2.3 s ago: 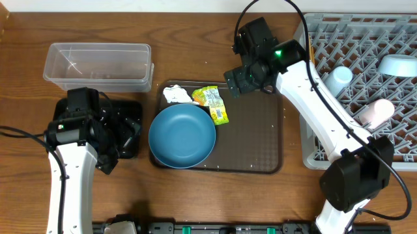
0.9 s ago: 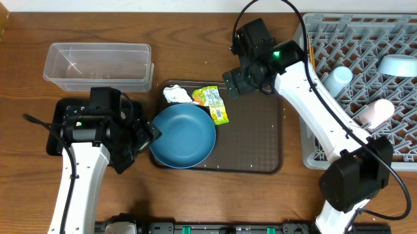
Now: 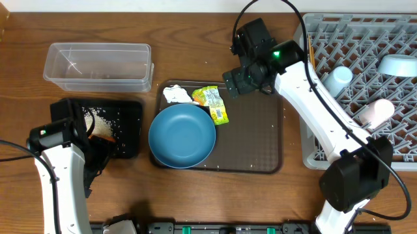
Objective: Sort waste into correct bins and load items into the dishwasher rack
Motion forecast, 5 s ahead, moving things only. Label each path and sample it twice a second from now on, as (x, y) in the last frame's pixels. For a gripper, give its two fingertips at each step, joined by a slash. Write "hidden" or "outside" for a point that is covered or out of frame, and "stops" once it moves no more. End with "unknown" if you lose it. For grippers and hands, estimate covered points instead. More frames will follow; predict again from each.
blue plate: (182, 136) (182, 136) (182, 136) (182, 136) (182, 135) (182, 134) (191, 132) (190, 130) (245, 106) (316, 84) (390, 71)
robot's right gripper: (229, 87)/(259, 76) (214, 98)/(242, 89) (182, 148)/(202, 127) (173, 170)/(187, 147) (170, 172)/(180, 153) (177, 170)/(182, 162) (177, 161)/(177, 161) (173, 157)/(173, 157) (190, 119)/(190, 119) (302, 76)/(302, 76) (399, 58)/(399, 58)

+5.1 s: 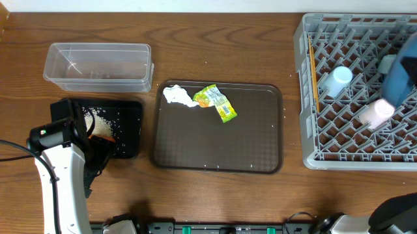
blue plate: (405, 69) (410, 64) (416, 81) (416, 84) (416, 85) (416, 85) (416, 83) (416, 80) (416, 79) (416, 87) (416, 104)
robot's right gripper: (407, 60)/(407, 60) outside outside outside outside outside outside outside outside outside outside

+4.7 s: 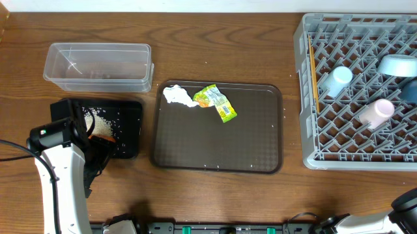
blue plate: (416, 92) (416, 112) (416, 112) (416, 112) hidden hidden hidden hidden hidden hidden hidden
robot's left gripper: (90, 185)/(108, 154) (90, 185)/(108, 154) (90, 186)/(108, 154) (90, 186)/(108, 154) (90, 186)/(108, 154) (90, 185)/(108, 154) (115, 175)/(130, 144) (191, 133)/(215, 115) (206, 95)/(229, 75) (200, 105)/(223, 88) (209, 108)/(232, 90)
robot's right gripper: outside outside (367, 35)/(379, 57) (244, 68)/(274, 62) (278, 71)/(313, 71) (333, 77)/(369, 89) (340, 77)/(375, 90) stops

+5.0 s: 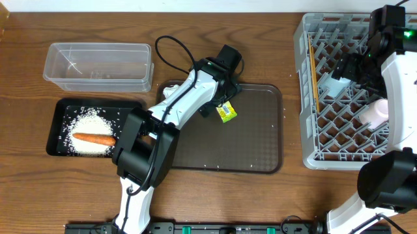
yellow-green snack wrapper: (216, 102) (216, 102) (216, 102) (212, 97) (161, 64) (128, 64) (112, 70) hidden (109, 75) stops
robot's left gripper: (209, 108)/(232, 90) (210, 109)/(230, 93) (217, 103)/(224, 97) (217, 92)/(217, 91) (158, 56)/(159, 56) (110, 56)/(111, 52) (103, 72)/(115, 47) (114, 72)/(130, 44) (167, 104)/(183, 80) (168, 102)/(182, 78) (169, 99)/(179, 81)

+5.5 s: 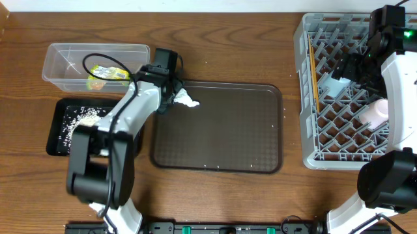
crumpled white napkin: (179, 96) (179, 96) (179, 96) (179, 96) hidden hidden hidden (122, 64) stops
robot's left gripper: (162, 100)/(175, 82) (170, 95)/(187, 79) (171, 99)/(189, 88) (173, 102)/(190, 92) (182, 99)/(183, 98) (174, 65)/(175, 65) (114, 53)/(114, 52) (108, 61)/(126, 38) (107, 81)/(128, 56) (98, 149)/(124, 121) (98, 152)/(124, 123)

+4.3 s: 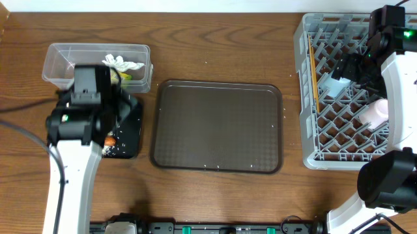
robot's left gripper: (100, 127)/(125, 100) (98, 152)/(124, 123) (98, 152)/(124, 123) (90, 158)/(115, 127) (84, 168)/(108, 137) (78, 181)/(101, 150) (79, 177)/(101, 148) (87, 156)/(105, 133) (86, 142)/(117, 127) (99, 138)/(131, 129) (109, 137)/(143, 133)

